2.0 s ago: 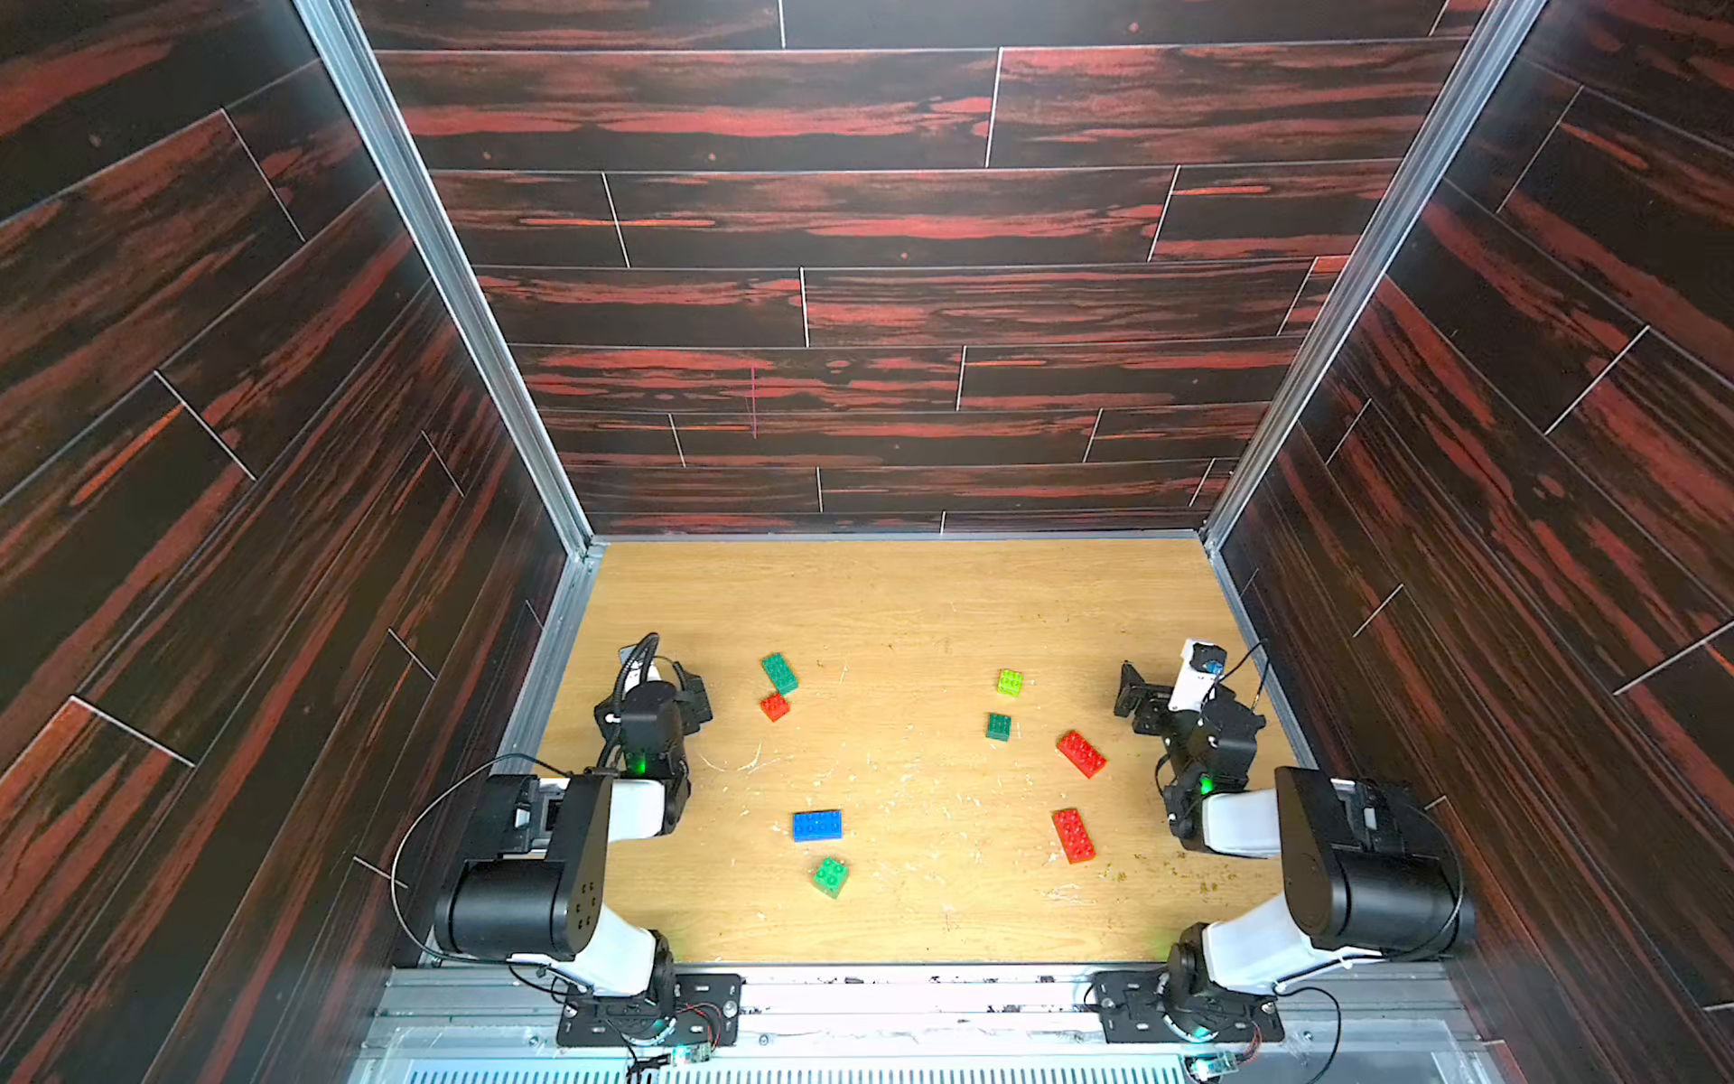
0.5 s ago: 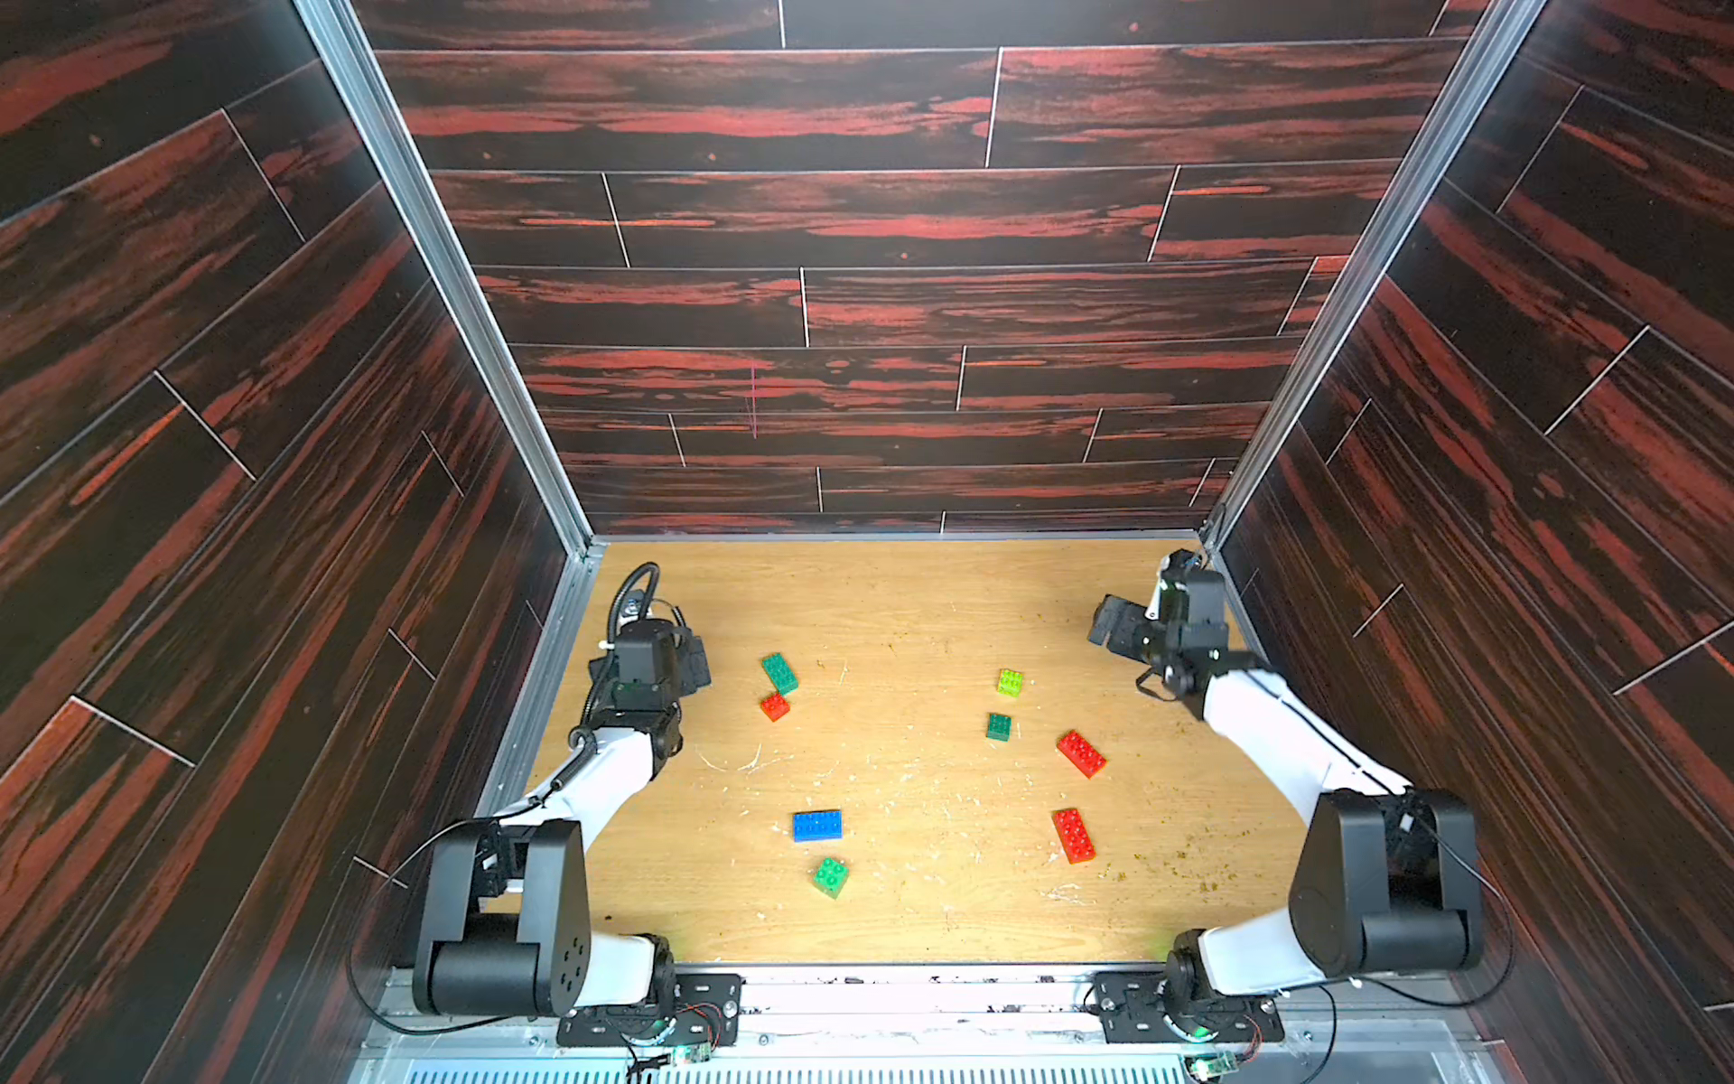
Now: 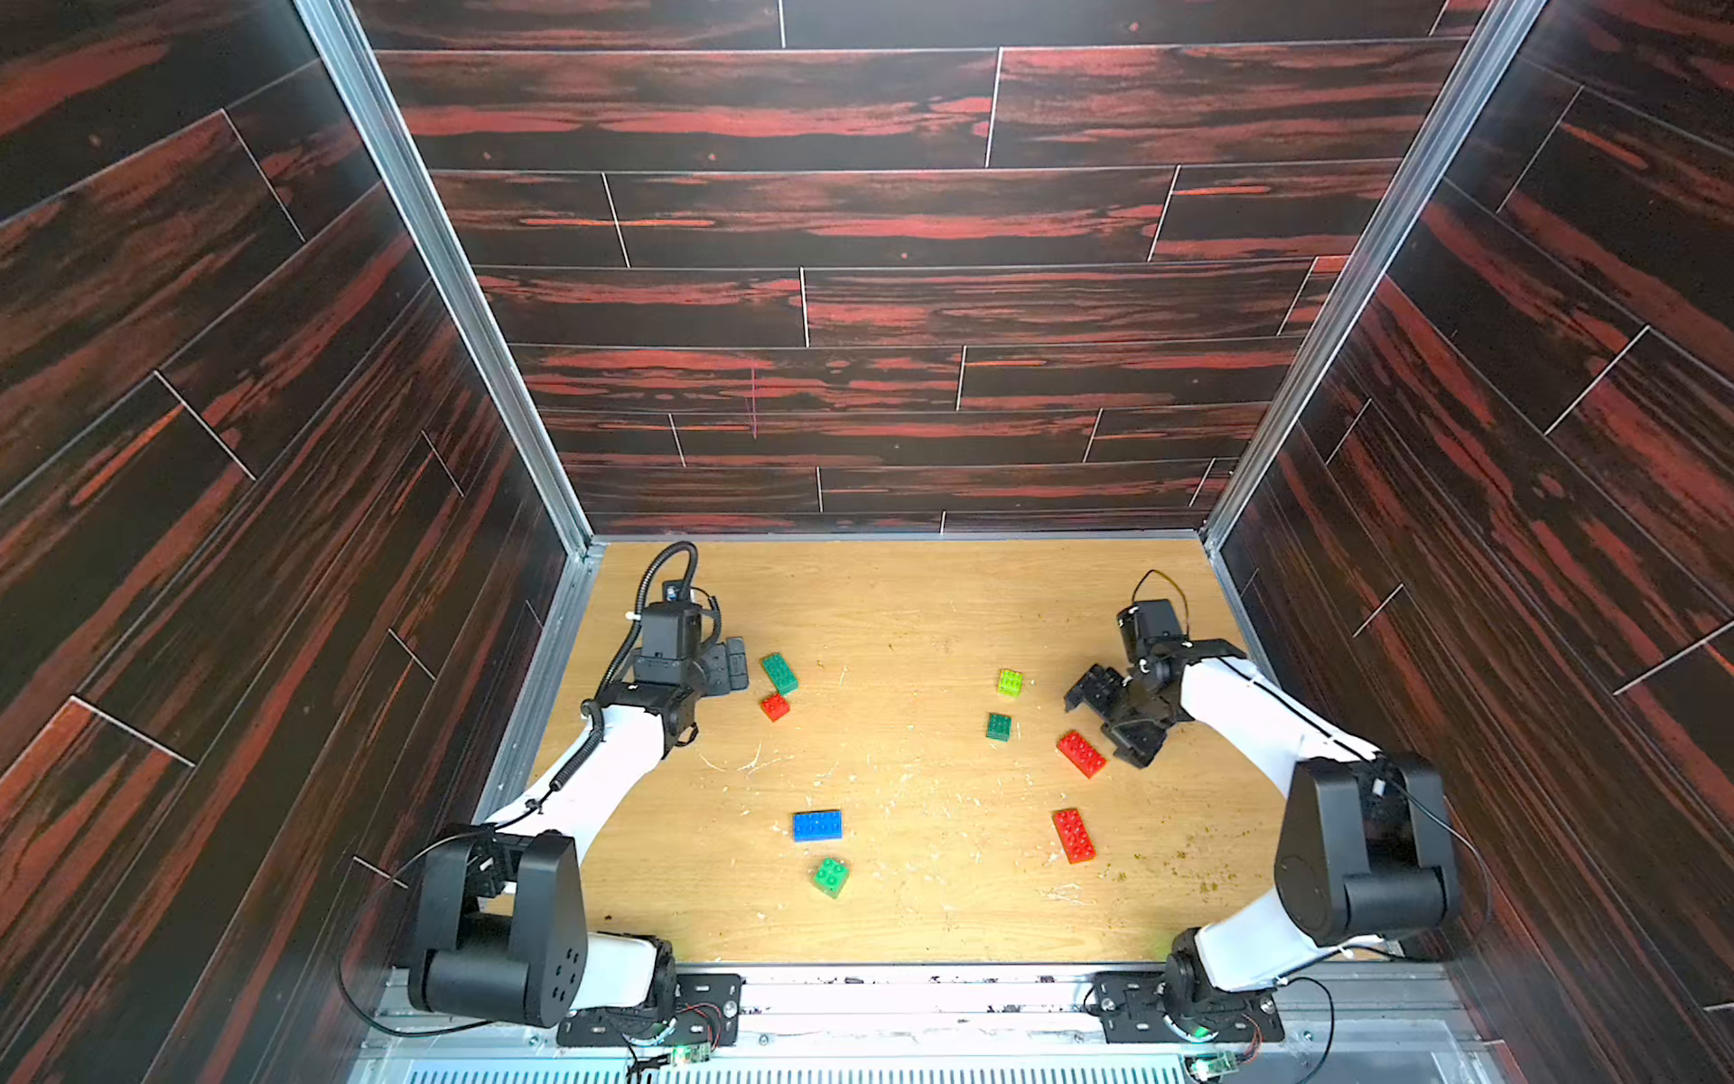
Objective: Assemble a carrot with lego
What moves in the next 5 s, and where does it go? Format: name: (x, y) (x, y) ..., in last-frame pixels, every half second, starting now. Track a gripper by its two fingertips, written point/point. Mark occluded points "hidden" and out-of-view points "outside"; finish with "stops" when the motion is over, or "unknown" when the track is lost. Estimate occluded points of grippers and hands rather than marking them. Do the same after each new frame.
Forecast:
long red lego brick: (1081, 753) (1081, 753) (1079, 753) (990, 780) (951, 791) stops
small dark green lego brick: (1000, 726) (1000, 726) (1000, 726) hidden hidden hidden (1000, 726) (1000, 726) (1000, 726) (997, 732) (974, 775)
robot's left gripper: (667, 659)/(733, 652) (679, 664)/(744, 658) (682, 669)/(746, 663) (681, 675)/(745, 669) (678, 682)/(743, 675) (681, 683)/(745, 675) (695, 685)/(758, 676) (697, 686)/(759, 677) (697, 686)/(759, 677) (700, 689)/(762, 679) (709, 696)/(769, 686)
robot's right gripper: (1069, 708)/(1114, 751) (1058, 732)/(1101, 775) (1059, 745)/(1093, 775) (948, 783)/(990, 794) (926, 799)/(978, 803) (951, 758)/(1002, 769) (986, 709)/(1024, 720) (984, 723)/(1017, 730) (989, 726)/(1016, 731) (989, 732)/(1010, 735) (958, 776)/(980, 778)

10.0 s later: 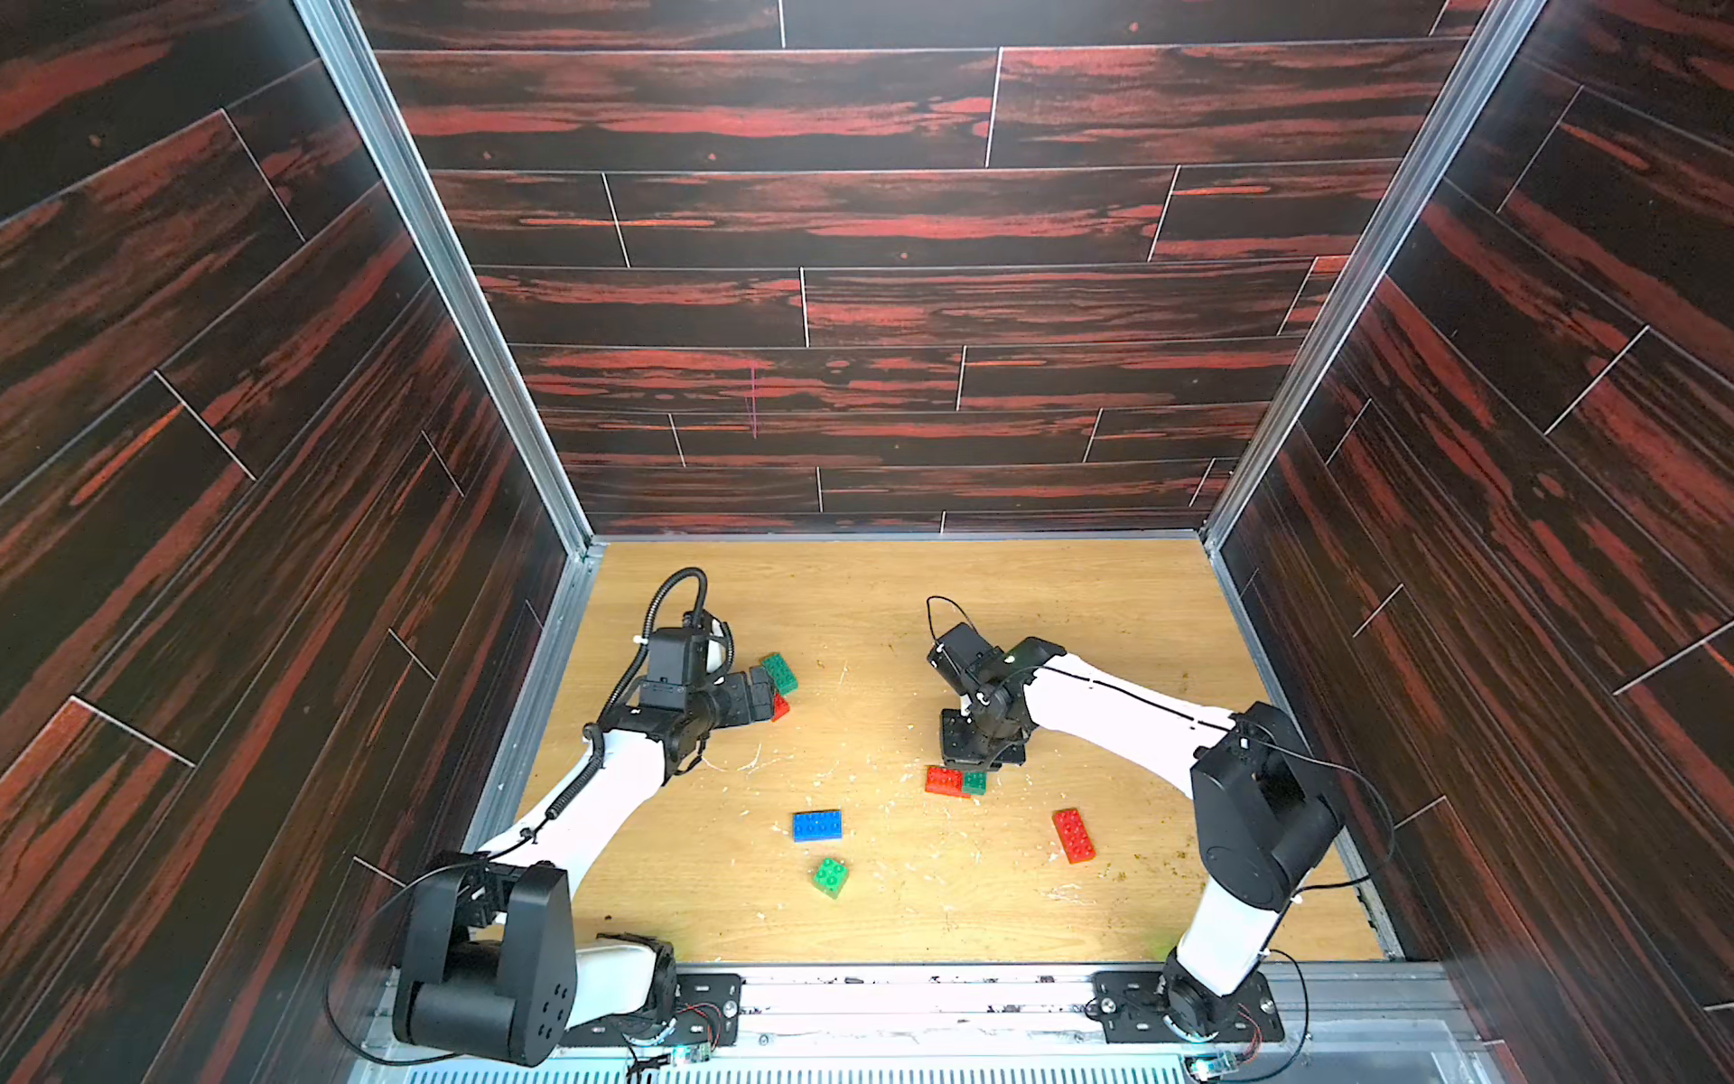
small lime lego brick: hidden hidden hidden hidden hidden (1011, 683) (1011, 683) (1011, 683) (1006, 687) (971, 721) (939, 759)
robot's right gripper: (960, 765)/(966, 766) (962, 774)/(968, 774) (960, 774)/(966, 775) (953, 768)/(971, 769) (973, 697)/(1013, 706) (999, 658)/(1037, 669) (999, 670)/(1031, 679) (999, 679)/(1025, 685) (1002, 682)/(1021, 687) (952, 720)/(973, 723) (920, 757)/(941, 760)

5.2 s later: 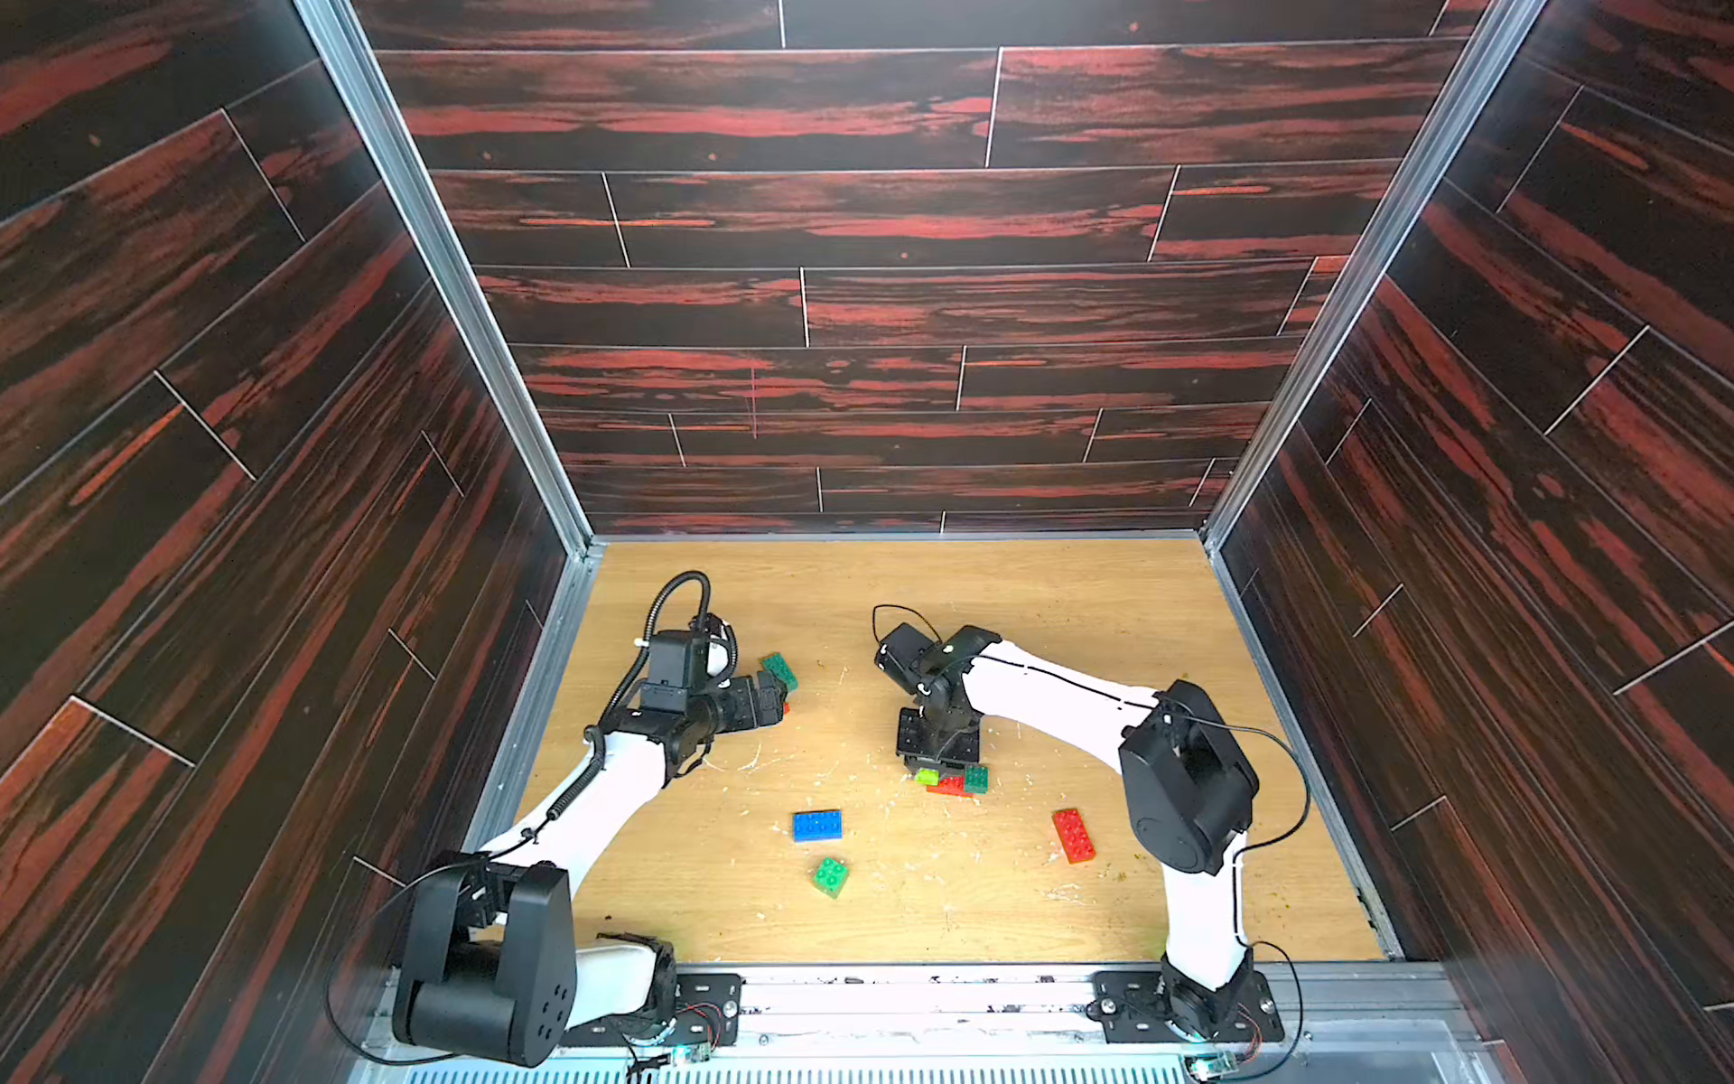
long red lego brick: (948, 780) (951, 783) (954, 783) (954, 783) (967, 777) (1008, 759) (1057, 741) (1072, 741) (1084, 743) (1084, 743) hidden
small dark green lego brick: (975, 780) (978, 780) (978, 780) (978, 780) (992, 775) (1032, 759) (1081, 740) (1098, 739) (1111, 743) (1111, 743) hidden
small lime lego brick: (927, 775) (932, 775) (932, 778) (932, 779) (946, 773) (986, 751) (1035, 728) (1051, 728) (1062, 732) (1062, 732) hidden
robot's left gripper: (726, 699)/(784, 689) (726, 699)/(784, 689) (725, 699)/(784, 689) (724, 699)/(783, 689) (724, 698)/(782, 689) (723, 698)/(782, 689) (722, 698)/(781, 689) (721, 698)/(781, 688) (721, 698)/(780, 688) (717, 712)/(778, 699) (774, 807)/(830, 797)
robot's right gripper: (916, 770)/(937, 773) (921, 770)/(942, 774) (921, 775)/(942, 778) (918, 780)/(939, 782) (921, 778)/(942, 780) (980, 750)/(1000, 756) (1027, 727)/(1046, 735) (1033, 717)/(1067, 730) (1050, 727)/(1088, 740) (1040, 710)/(1087, 726) (1012, 736)/(1069, 751)

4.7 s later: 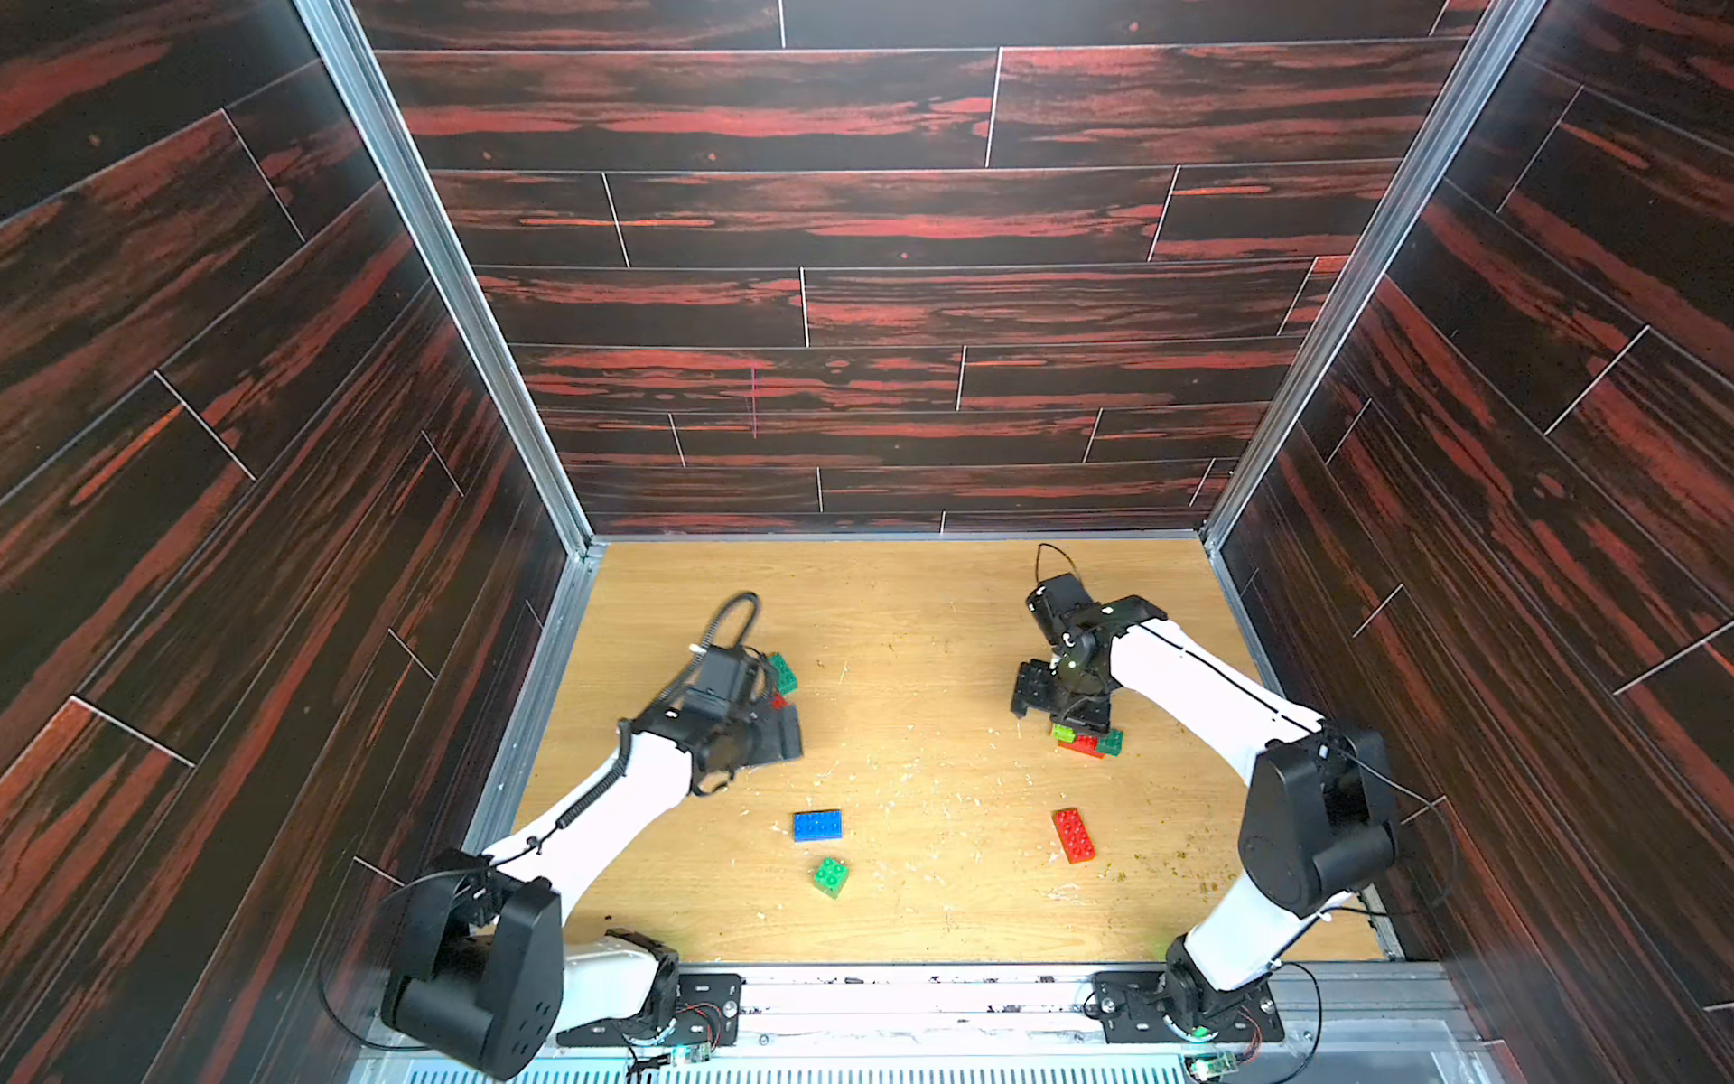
small bright green lego brick: (832, 875) (832, 875) hidden hidden (900, 821) (891, 771) (889, 754) stops
long red lego brick: (1073, 835) (1073, 835) (1073, 835) (1073, 835) (1073, 835) (1073, 835) (1073, 835) (1073, 836) (1068, 835) (1052, 823) (1042, 813)
robot's left gripper: (739, 745)/(799, 734) (795, 843)/(850, 843) (813, 861)/(858, 875) (832, 874)/(853, 882) (896, 825)/(918, 832) (875, 766)/(897, 767) (880, 749)/(902, 751) (875, 747)/(906, 749) (862, 721)/(911, 722) (829, 724)/(880, 723) (810, 733)/(865, 730)
robot's right gripper: (1020, 713)/(1073, 729) (1014, 755)/(1072, 770) (1016, 758)/(1075, 772) (1017, 759)/(1076, 773) (1022, 765)/(1081, 780) (1032, 767)/(1092, 785) (1035, 772)/(1095, 791) (1037, 799)/(1099, 820) (1034, 835)/(1094, 860) (985, 811)/(1044, 835) (998, 797)/(1061, 799)

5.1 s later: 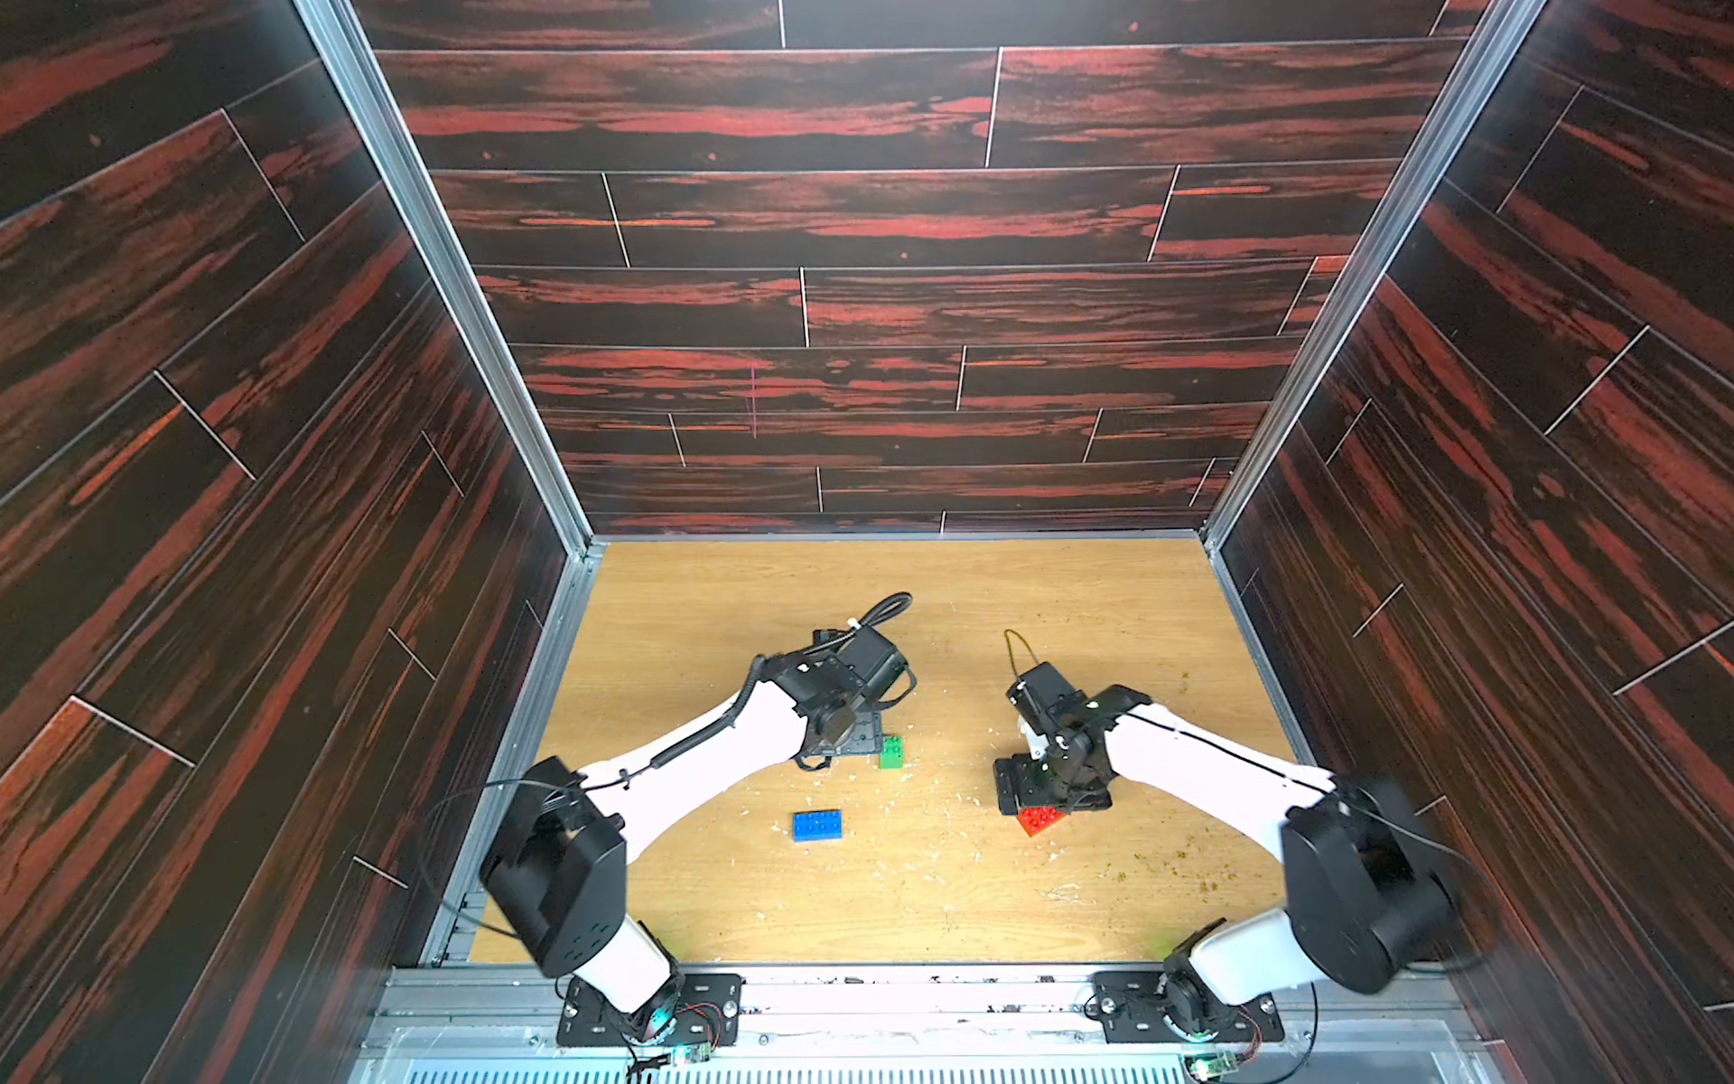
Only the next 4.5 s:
long red lego brick: (1043, 813) (1035, 815) (1029, 814) (1025, 815) (1020, 813) (966, 777) (911, 742) (896, 740) stops
robot's left gripper: (804, 735)/(861, 731) (782, 745)/(841, 738) (777, 746)/(837, 740) (771, 749)/(832, 741) (758, 751)/(819, 742) (724, 765)/(782, 747) (725, 785)/(780, 765) stops
robot's right gripper: (1001, 806)/(1064, 803) (999, 819)/(1064, 811) (995, 827)/(1048, 819) (995, 818)/(1047, 810) (1001, 818)/(1044, 814) (924, 747)/(969, 748) (878, 728)/(922, 727) (873, 736)/(916, 733) stops

